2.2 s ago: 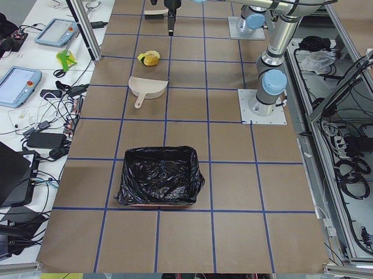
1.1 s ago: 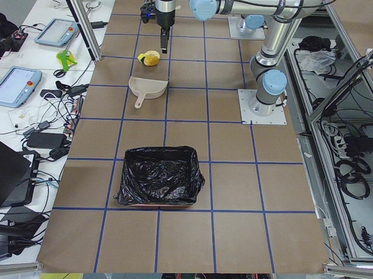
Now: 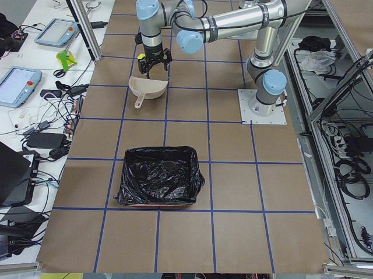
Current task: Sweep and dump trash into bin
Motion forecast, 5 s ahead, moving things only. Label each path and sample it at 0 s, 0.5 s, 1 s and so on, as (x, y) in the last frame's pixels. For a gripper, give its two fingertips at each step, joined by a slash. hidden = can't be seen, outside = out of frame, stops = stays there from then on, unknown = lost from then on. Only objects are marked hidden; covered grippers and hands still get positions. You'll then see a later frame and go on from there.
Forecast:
beige hand brush: hidden hidden (158, 13) (158, 13) (158, 13) (158, 13) (157, 13) (155, 14) (152, 23) (154, 30) (156, 38)
robot's left gripper: (148, 78)/(165, 71) (139, 79)/(157, 76) (136, 82)/(153, 81) (130, 85)/(147, 86) (131, 90)/(148, 92) (130, 94)/(146, 95) (131, 100)/(147, 100) (132, 102)/(147, 102) (134, 102)/(147, 102) (139, 102)/(145, 102) (139, 102)/(144, 102)
robot's right gripper: outside (171, 5)/outside (173, 11)/(172, 5) (174, 13)/(173, 7) (174, 14)/(173, 9) (174, 14)/(173, 11) (173, 13)/(173, 11) (170, 16)/(170, 14) (168, 25)/(168, 23) (171, 34)/(172, 32) (173, 43)/(174, 40)

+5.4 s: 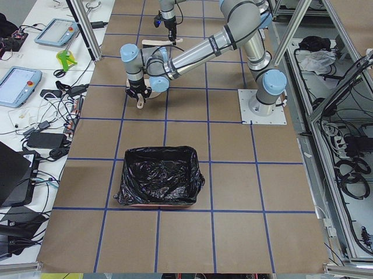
beige hand brush: (157, 44) (156, 52) hidden hidden hidden (161, 76) hidden hidden hidden hidden (142, 67)
robot's right gripper: (175, 46)/(175, 44) (174, 55)/(175, 52) (172, 63)/(173, 61) (170, 73)/(171, 71) (171, 80)/(173, 78) (174, 80)/(176, 78) (176, 76)/(178, 74) (172, 69)/(174, 67) (166, 64)/(167, 61) (159, 67)/(160, 64) (158, 70)/(158, 67)

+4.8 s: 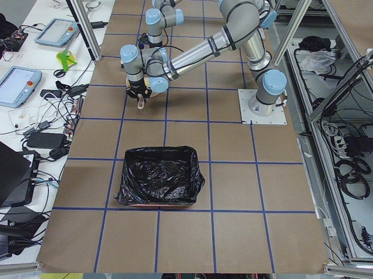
beige dustpan: (145, 89) (144, 89) (144, 89) (143, 88) (142, 87) (140, 90) (136, 98) (140, 114) (158, 145) (175, 175) (174, 182)
beige hand brush: (142, 67) hidden hidden hidden (148, 48) (149, 38) (150, 21) (151, 11) (152, 12) stops
pale curved bread piece: hidden hidden hidden hidden hidden hidden hidden (144, 110) (158, 141) (173, 172) (171, 173)
robot's left gripper: (139, 102)/(145, 102) (139, 102)/(145, 102) (139, 102)/(145, 102) (139, 102)/(145, 102) (139, 101)/(145, 100) (136, 100)/(142, 100) (131, 109)/(138, 108) (136, 135)/(143, 135) (157, 175)/(165, 175) (157, 201)/(166, 202) (151, 206)/(160, 208)
robot's right gripper: (158, 69)/(158, 66) (159, 72)/(159, 70) (161, 75)/(162, 73) (164, 70)/(165, 68) (165, 61)/(166, 59) (162, 40)/(163, 37) (164, 21)/(165, 18) (167, 12)/(168, 10) (169, 10)/(169, 8) (169, 13)/(169, 11) (170, 14)/(170, 12)

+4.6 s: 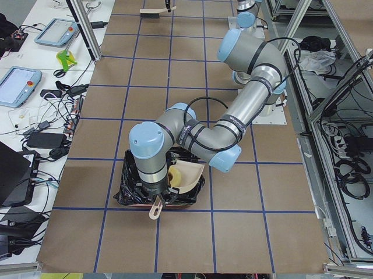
beige dustpan: (177, 179) (174, 182) (171, 186) (170, 185) (165, 162) (159, 139) (142, 104) (137, 90) (139, 86) stops
yellow sponge block: (169, 177) hidden hidden hidden hidden (156, 179) stops
pale curved bread piece: (174, 176) (170, 173) (166, 169) (176, 167) (175, 171) (173, 174) stops
robot's left gripper: (156, 203)/(165, 205) (150, 205)/(159, 208) (139, 201)/(148, 204) (139, 199)/(148, 202) (138, 193)/(147, 196) (137, 158)/(145, 160) (125, 117)/(132, 117) (126, 101)/(132, 101) (130, 98)/(136, 98) stops
robot's right gripper: (169, 14)/(169, 12) (170, 14)/(170, 12) (171, 13)/(171, 11) (172, 15)/(172, 13) (171, 14)/(171, 10) (169, 4)/outside outside outside outside outside outside

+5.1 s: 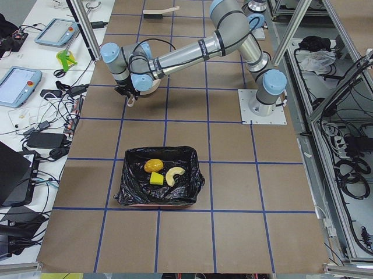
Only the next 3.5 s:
robot's left gripper: (131, 99)/(137, 99) (131, 99)/(137, 99) (127, 96)/(140, 96) (125, 85)/(140, 84) (139, 61)/(155, 55) (159, 47)/(171, 36) (176, 51)/(180, 38) (178, 54)/(178, 42)

